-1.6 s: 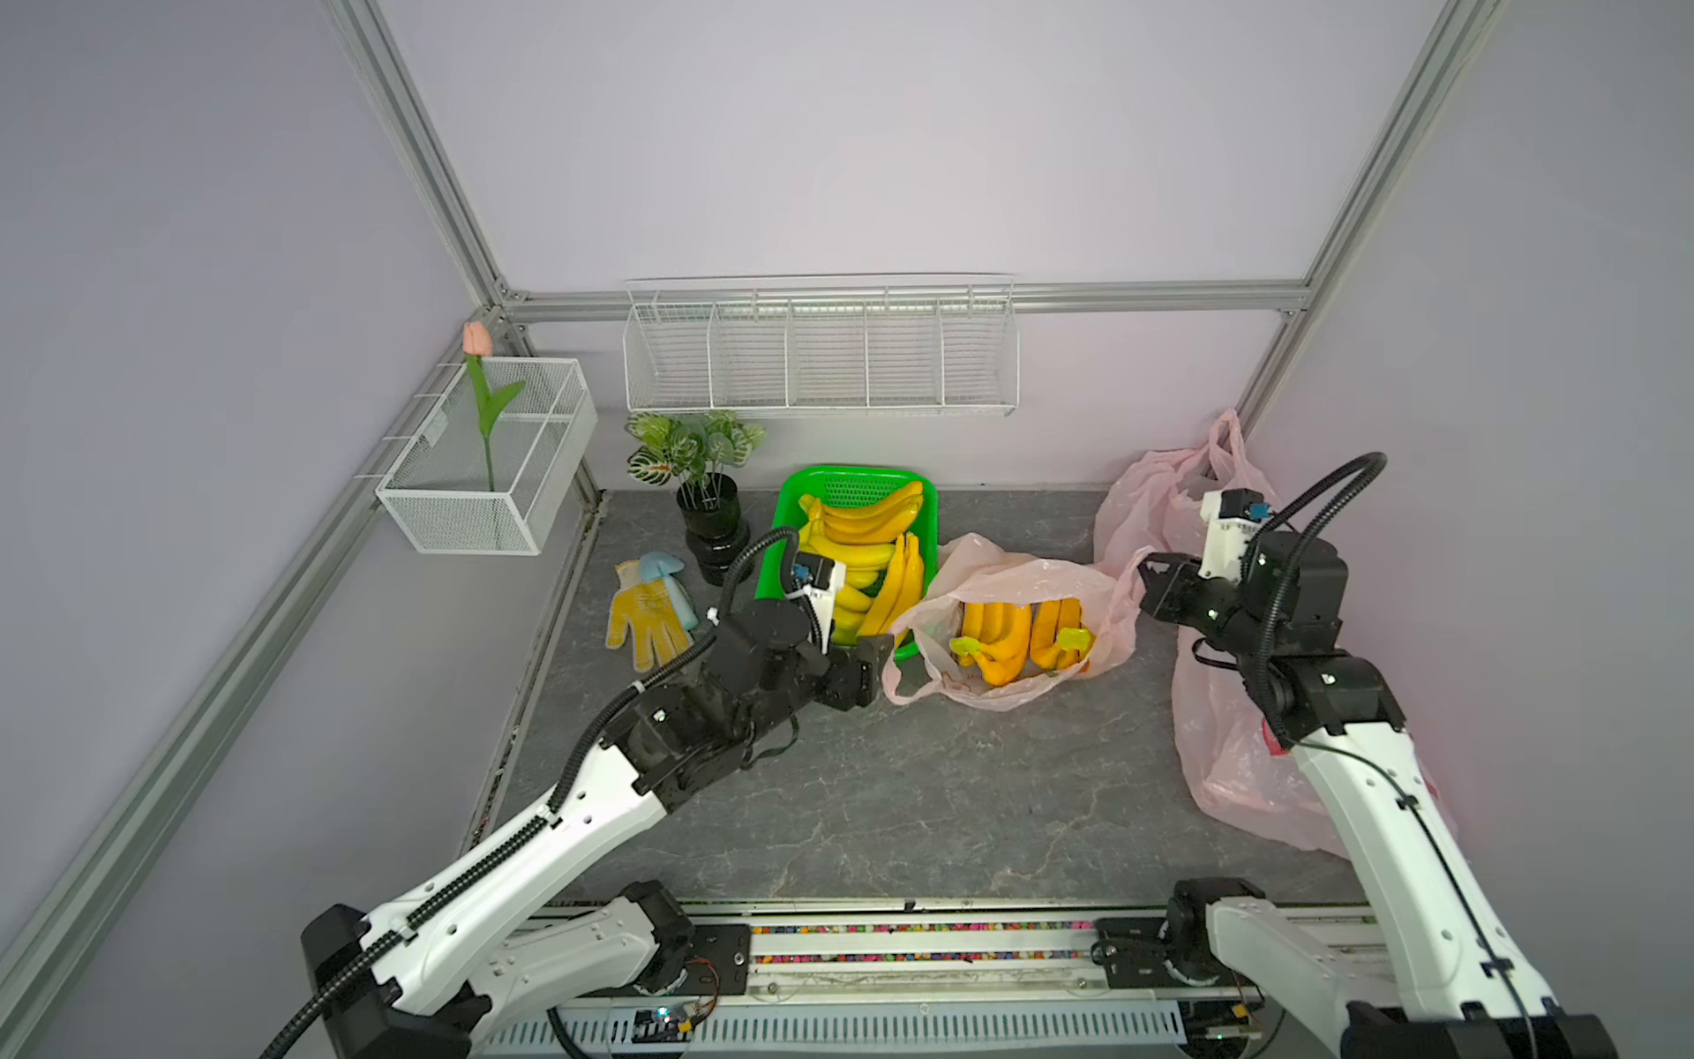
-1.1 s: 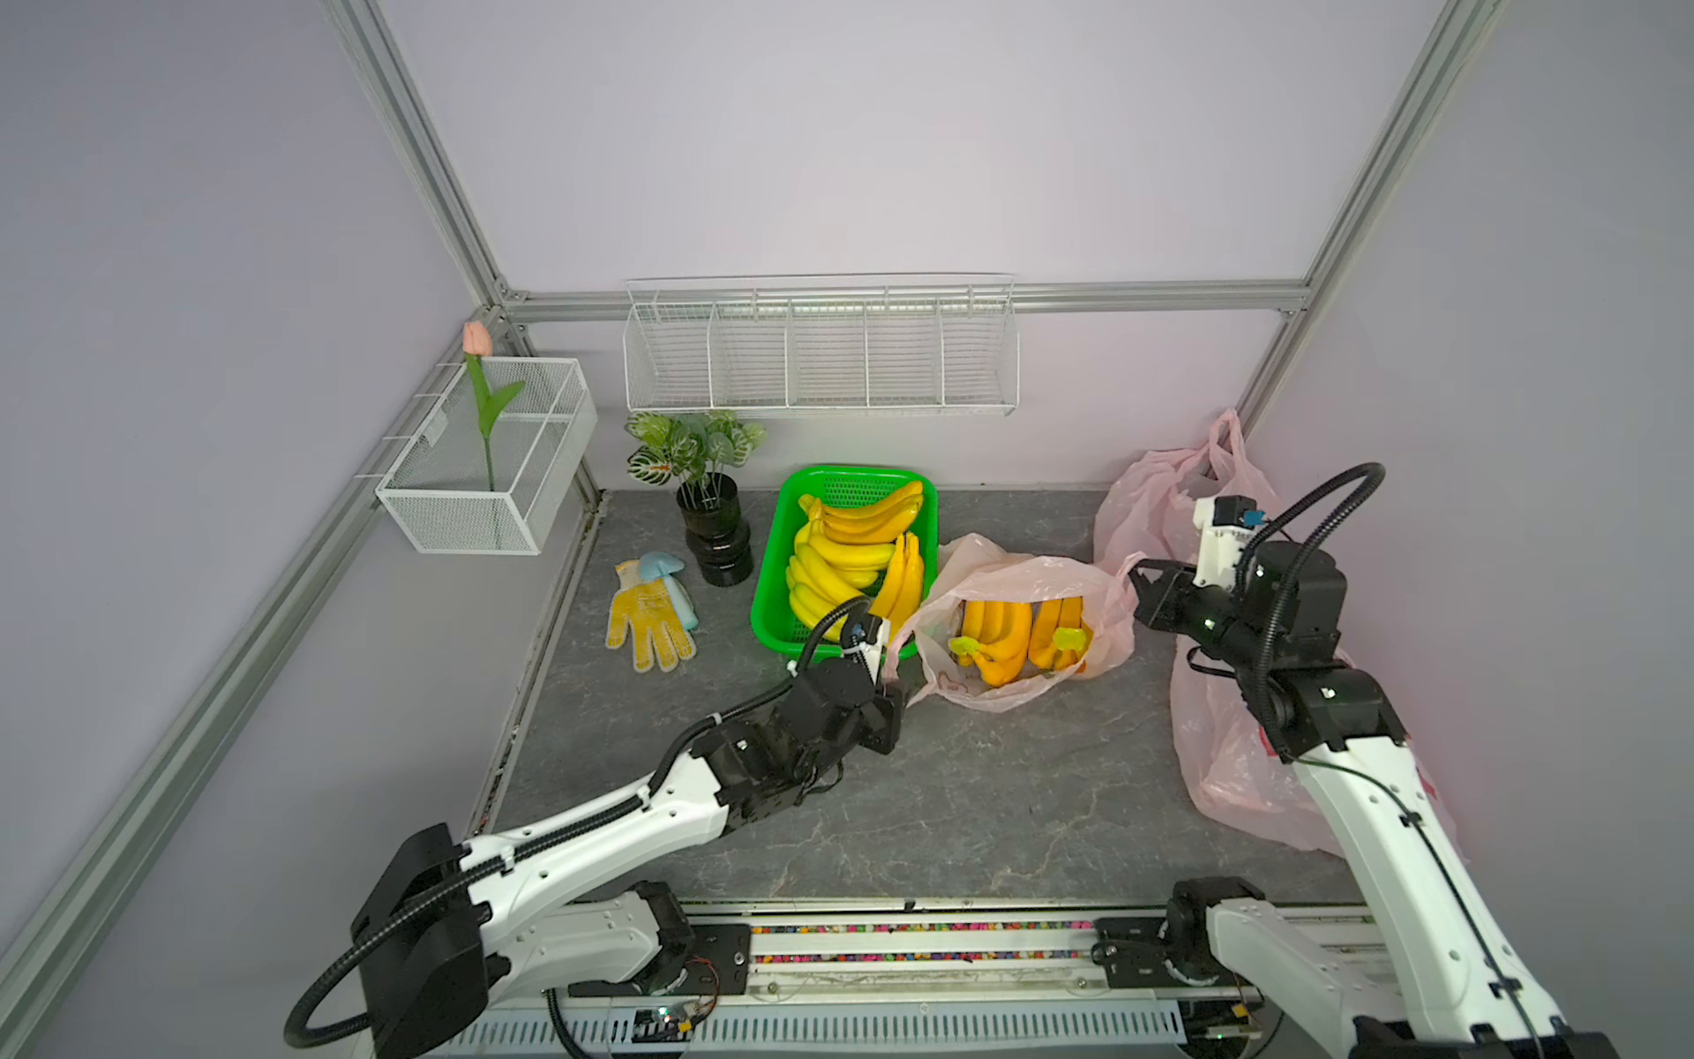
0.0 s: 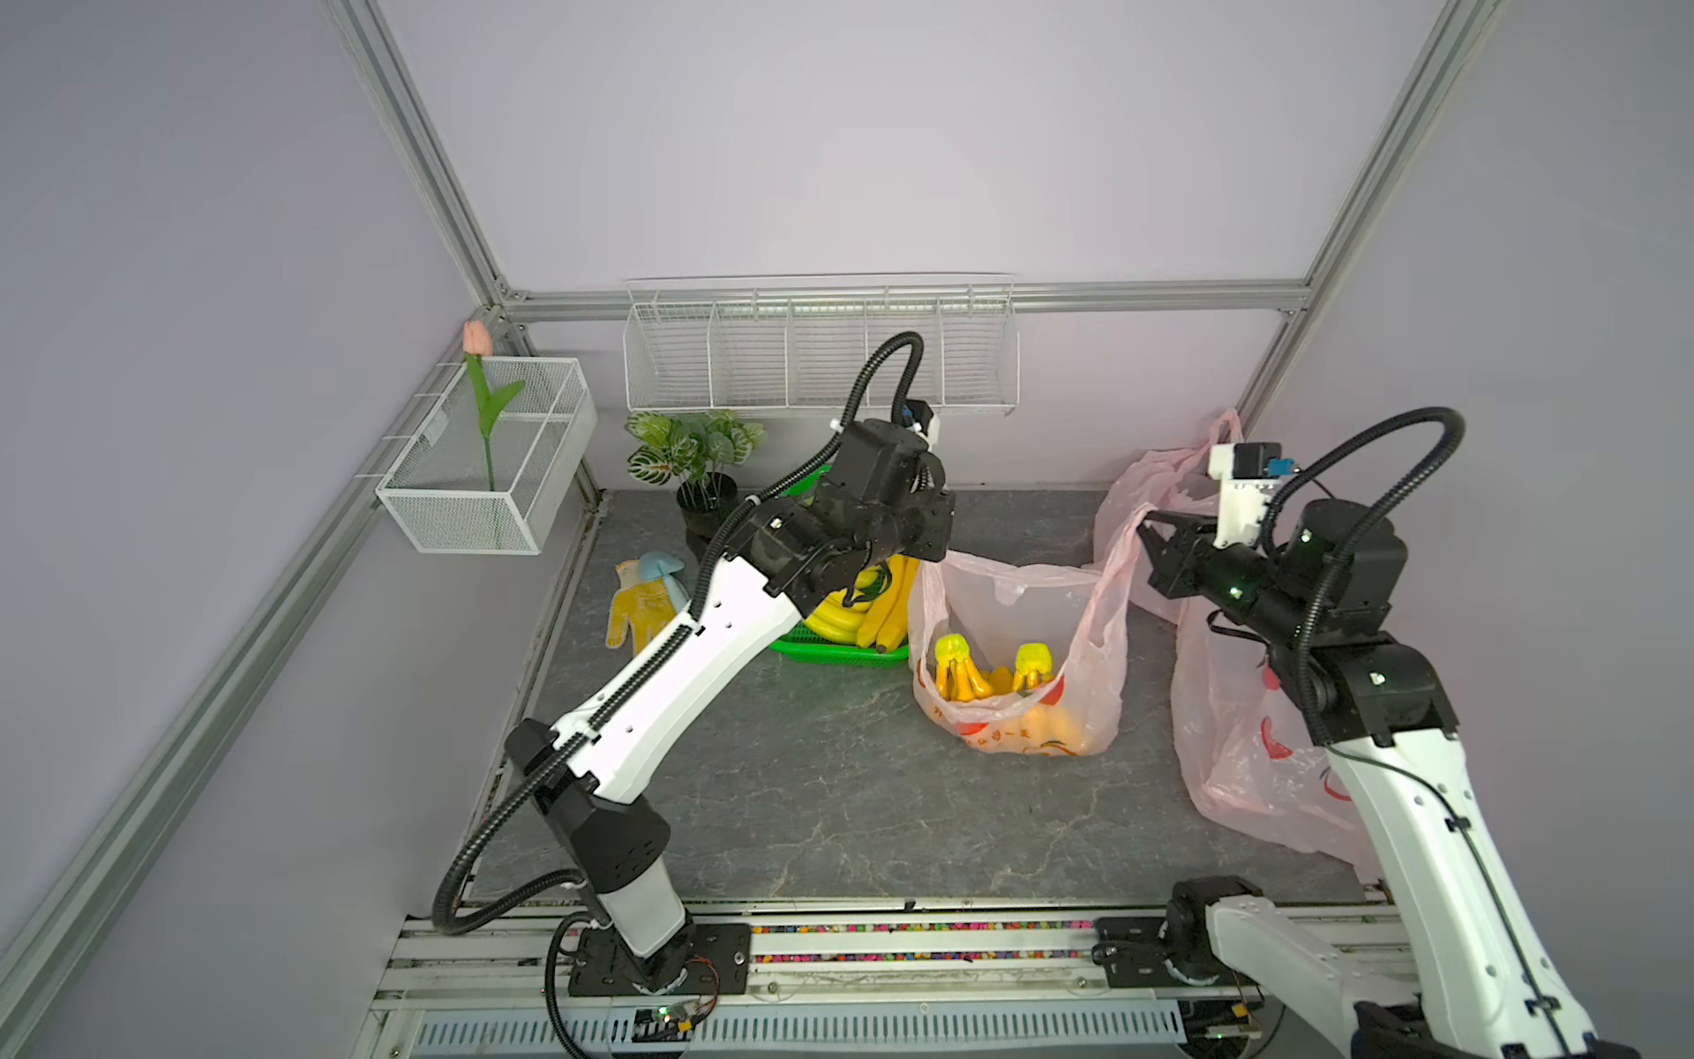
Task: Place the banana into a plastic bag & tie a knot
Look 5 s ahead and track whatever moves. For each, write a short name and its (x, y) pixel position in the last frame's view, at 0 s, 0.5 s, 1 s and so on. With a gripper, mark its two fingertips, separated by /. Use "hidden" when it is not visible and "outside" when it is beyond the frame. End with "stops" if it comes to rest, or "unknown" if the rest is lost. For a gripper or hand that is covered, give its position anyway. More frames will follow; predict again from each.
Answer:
pink plastic bag: (1022, 654) (1014, 666) (1007, 678) (1000, 683) (998, 683) (999, 682) stops
yellow banana bunch: (1035, 686) (1024, 695) (1013, 705) (1005, 707) stops
robot's left gripper: (936, 505)/(937, 505) (991, 541)/(993, 542) (954, 557)/(956, 558) (950, 572)/(952, 573) (954, 571)/(955, 572) (964, 571)/(966, 572) (946, 584)/(947, 585) (899, 616)/(935, 634) (891, 609)/(930, 630) (943, 585)/(964, 596) (958, 579)/(959, 579)
robot's right gripper: (1138, 514)/(1141, 514) (1018, 539)/(1032, 531) (967, 592)/(1002, 551) (941, 602)/(983, 541) (915, 611)/(959, 549) (931, 585)/(948, 565) (955, 584)/(956, 582) stops

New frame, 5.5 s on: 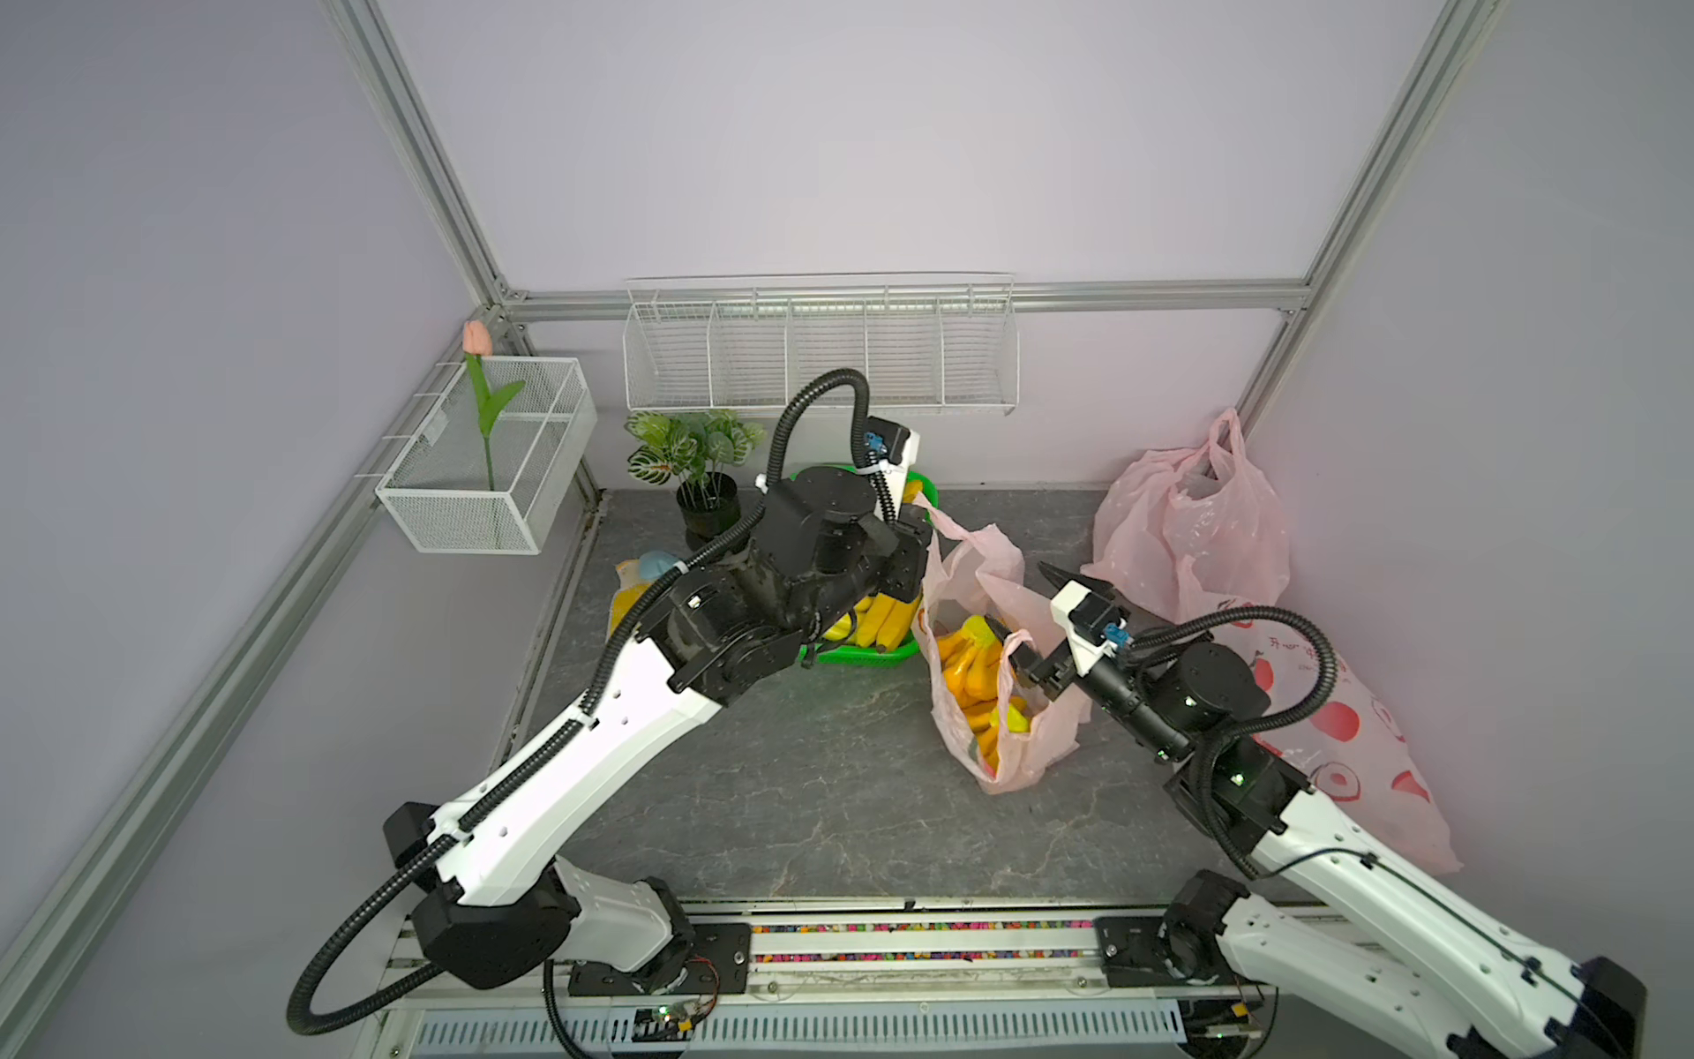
pink plastic bag: (1003, 665) (993, 683) (993, 691) (1019, 683) (1014, 696) (1008, 698) (1001, 683) (993, 668) (1007, 666) (1031, 679) (1022, 680)
yellow banana bunch: (969, 667) (948, 691) (953, 691) (985, 675) (976, 693) (965, 700) (949, 690) (933, 679) (954, 682) (993, 699) (1001, 697)
yellow banana bunch: (1000, 723) (995, 707) (995, 710) (1019, 712) (1016, 719) (1009, 718) (998, 706) (987, 693) (1010, 695) (1047, 702) (1051, 692)
robot's left gripper: (919, 512)/(921, 512) (965, 567)/(967, 568) (983, 573)/(984, 574) (874, 559)/(926, 588) (965, 590)/(992, 627) (989, 588)/(1008, 615) (978, 581)/(979, 581) (937, 560)/(937, 560) (950, 579)/(951, 579) (1044, 661)/(1045, 662) (999, 615)/(1000, 616)
robot's right gripper: (987, 611)/(1037, 563) (949, 601)/(997, 547) (955, 575)/(961, 568) (1005, 565)/(1006, 563) (974, 587)/(975, 585) (966, 586)/(966, 585) (982, 589)/(1004, 557) (1025, 564)/(1032, 558) (1073, 487)/(1078, 487) (1039, 525)/(1041, 525) (1018, 548)/(1023, 546)

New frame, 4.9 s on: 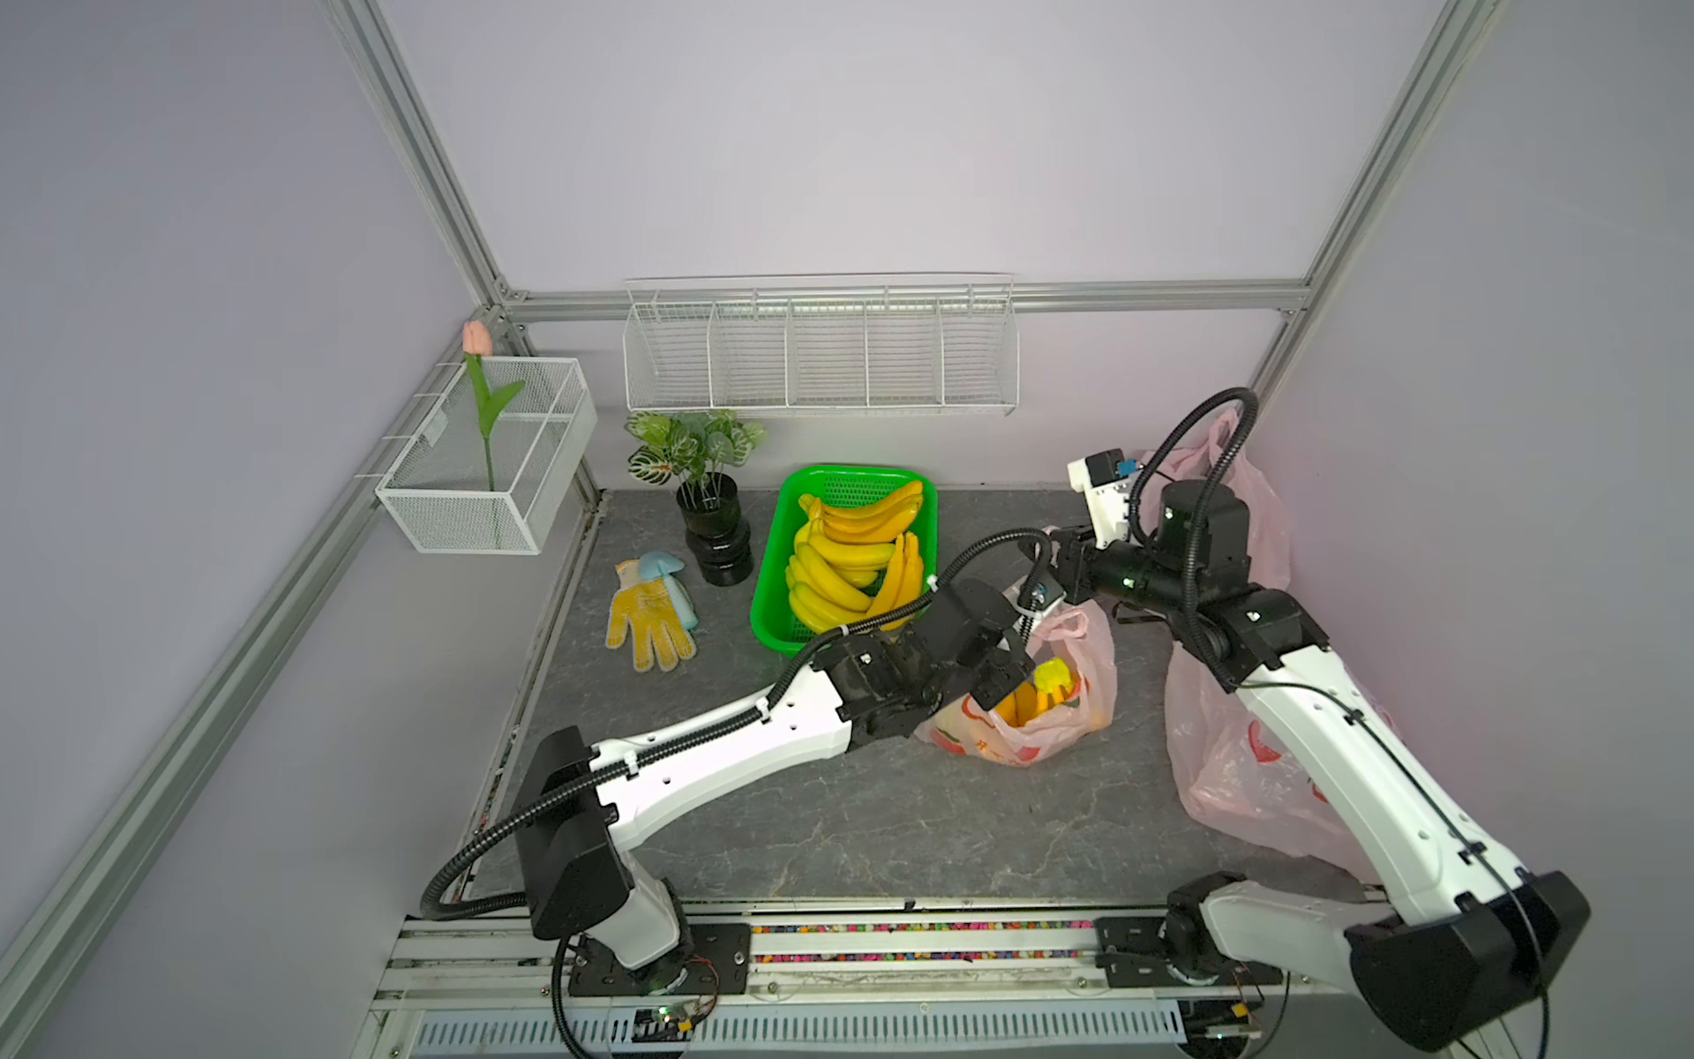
pink plastic bag: (1024, 683) (1012, 668) (1003, 670) (993, 673) (985, 677) stops
yellow banana bunch: (1006, 699) (983, 689) (979, 683) (976, 677) (969, 673) (955, 678) stops
yellow banana bunch: (1053, 691) (1041, 698) (1037, 703) (1032, 707) (1018, 708) (1002, 711) (992, 715) stops
robot's left gripper: (1016, 631)/(1017, 632) (983, 604)/(984, 604) (968, 584)/(969, 584) (940, 569)/(942, 569) (924, 562)/(925, 563) (927, 567)/(929, 568) stops
robot's right gripper: (1020, 539)/(1024, 537) (1020, 560)/(1027, 555) (1009, 581)/(1024, 568) (1034, 613)/(1076, 593) (1055, 635)/(1116, 605) (1027, 689)/(1067, 633) (969, 706)/(1008, 641) (946, 699)/(984, 635) (975, 715)/(1012, 647) (956, 720)/(991, 651) (943, 681)/(989, 617)

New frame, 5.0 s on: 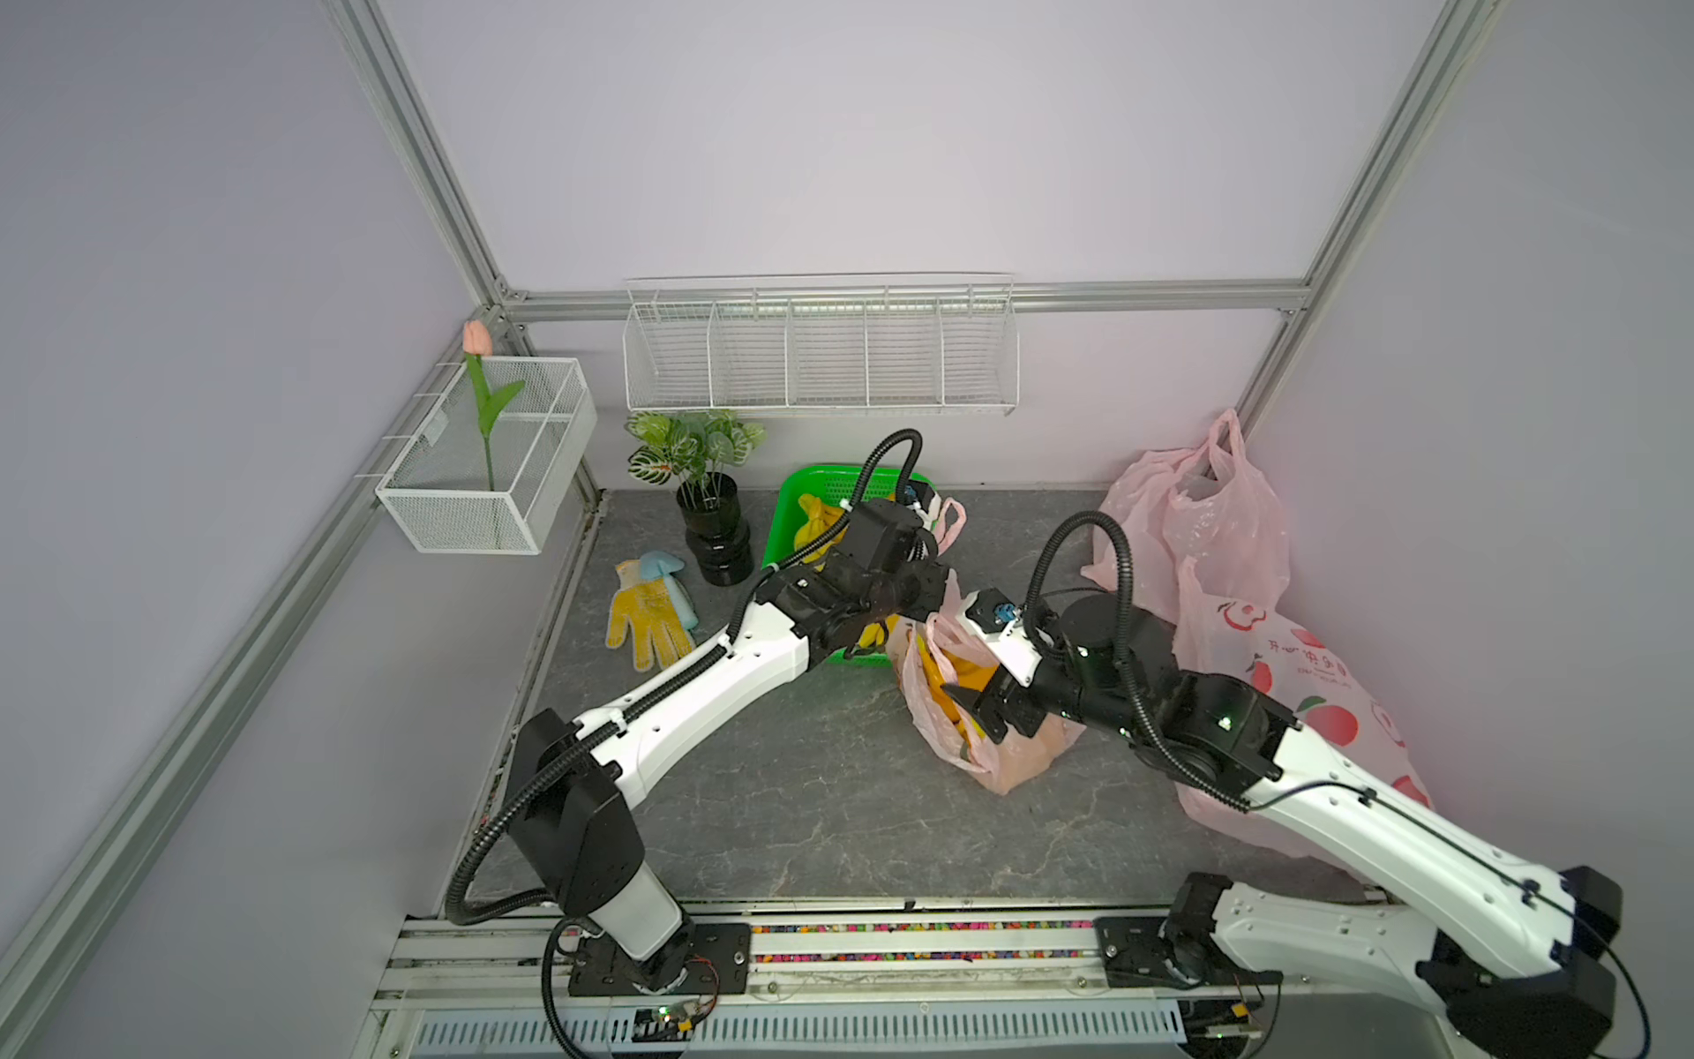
pink plastic bag: (985, 688) (987, 688) (989, 687) (990, 692) (998, 707) (996, 712) stops
yellow banana bunch: (950, 683) (951, 683) (949, 682) (944, 689) (948, 710) (944, 717) stops
robot's left gripper: (934, 571)/(935, 571) (935, 570)/(936, 570) (935, 568)/(936, 568) (966, 594)/(968, 595) (974, 641)/(975, 642) (964, 659)/(970, 667) (954, 659)/(968, 679) (968, 678)/(968, 679) (970, 664)/(971, 665) (968, 656)/(968, 657) (972, 669)/(975, 675)
robot's right gripper: (943, 681)/(989, 617) (938, 669)/(974, 619) (955, 645)/(958, 641) (977, 618)/(978, 616) (976, 623)/(977, 621) (960, 632)/(961, 630) (949, 650)/(950, 648) (954, 658)/(959, 646) (967, 653)/(972, 644) (972, 663)/(978, 652) (959, 659)/(960, 657)

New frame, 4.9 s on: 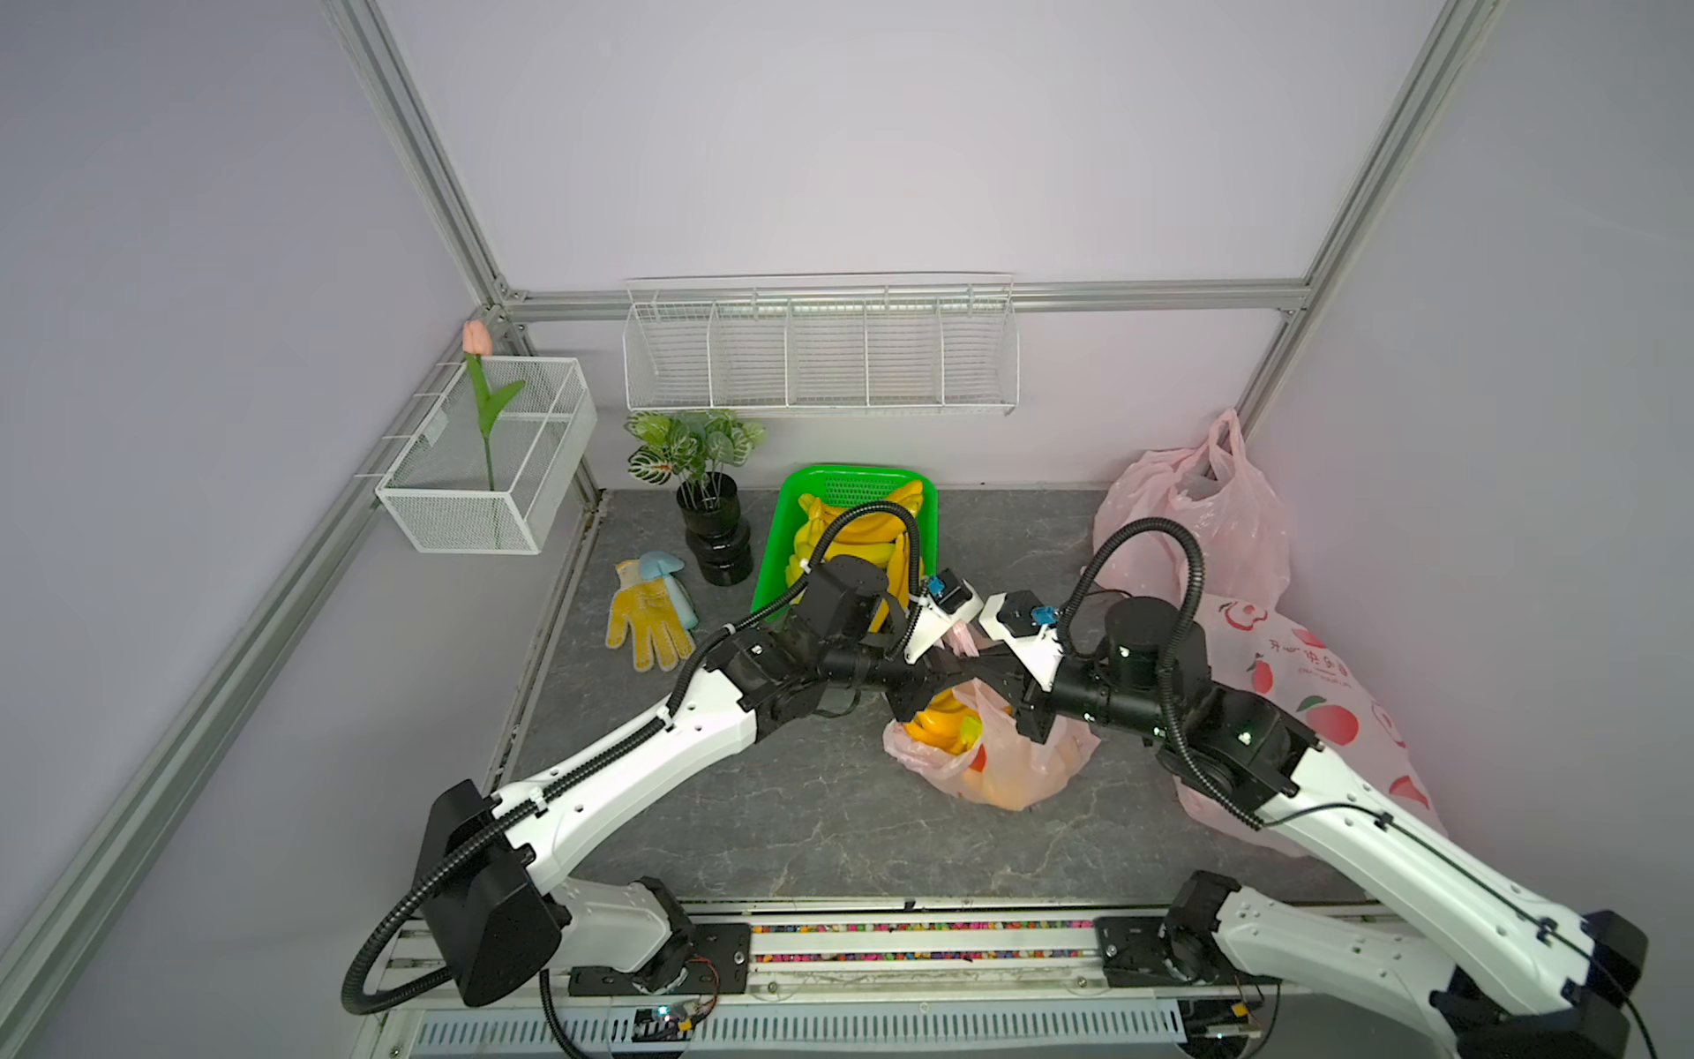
pink plastic bag: (993, 723) (993, 725) (993, 725) (993, 725) (987, 739) (993, 719) (1025, 614) (1027, 577) (1018, 631) (1014, 646) (1011, 649)
yellow banana bunch: (937, 725) (937, 728) (937, 728) (934, 728) (933, 744) (938, 726) (974, 622) (988, 589) (991, 658) (987, 672) (985, 678)
yellow banana bunch: (990, 741) (990, 741) (990, 741) (990, 741) (989, 752) (996, 736) (1030, 633) (1037, 602) (1039, 665) (1032, 678) (1024, 686)
robot's left gripper: (973, 670)/(975, 674) (977, 674)/(977, 675) (977, 674)/(977, 675) (967, 666)/(972, 675) (975, 693)/(976, 696) (985, 659)/(986, 660) (969, 457)/(970, 457) (987, 565)/(987, 566) (1003, 624)/(1005, 626) (1008, 643)/(1009, 647) (1010, 658)/(1012, 662)
robot's right gripper: (958, 657)/(960, 655) (971, 656)/(978, 645) (969, 651)/(978, 638) (971, 664)/(972, 662) (967, 707)/(968, 705) (979, 666)/(980, 664) (1098, 486)/(1100, 485) (1067, 575)/(1069, 574) (1023, 629)/(1024, 628) (1001, 645)/(1002, 643) (988, 650)/(989, 649)

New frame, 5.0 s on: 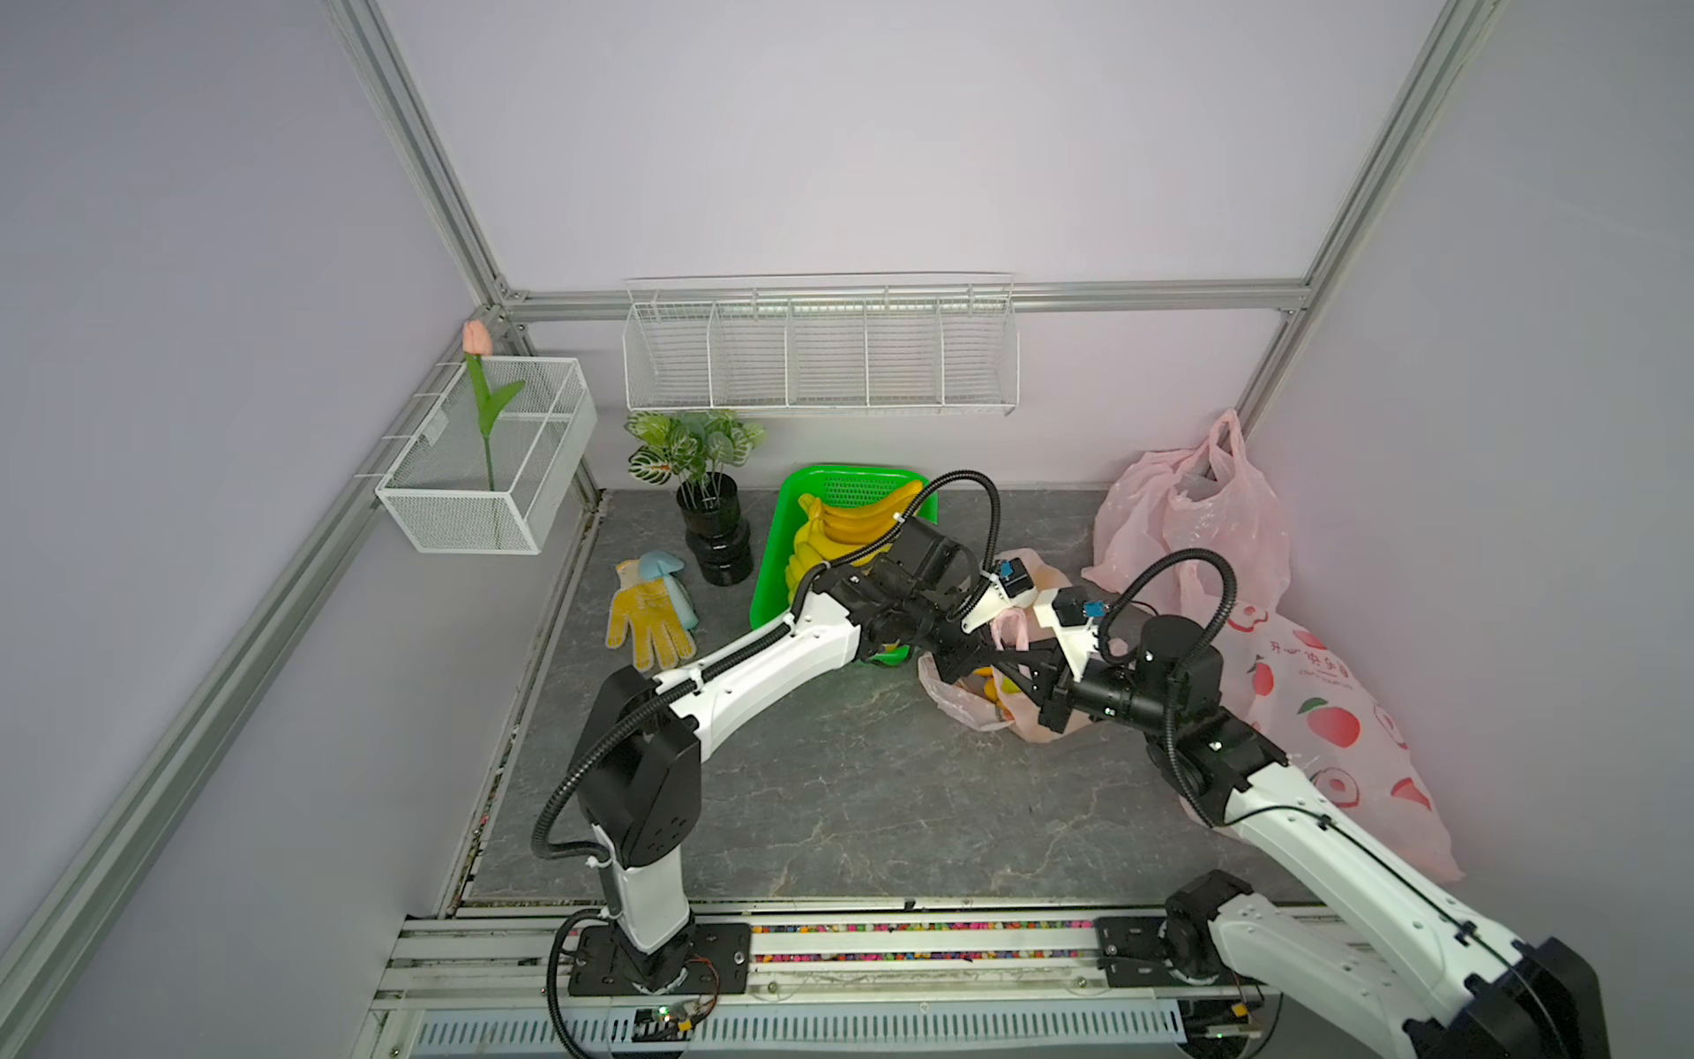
robot's left gripper: (1010, 658)/(1012, 662) (992, 667)/(997, 680) (984, 663)/(991, 683) (973, 649)/(980, 669) (978, 639)/(985, 658) (982, 647)/(984, 652) (976, 655)/(978, 660) (977, 648)/(980, 655) (980, 650)/(983, 657) (975, 636)/(983, 651) (974, 614)/(987, 634)
robot's right gripper: (988, 650)/(989, 649) (991, 653)/(993, 652) (985, 651)/(987, 650) (977, 658)/(978, 656) (969, 667)/(970, 665) (967, 677)/(977, 662) (1005, 644)/(1020, 630) (987, 645)/(1002, 631) (984, 637)/(992, 630) (985, 630)/(986, 629) (993, 610)/(995, 609)

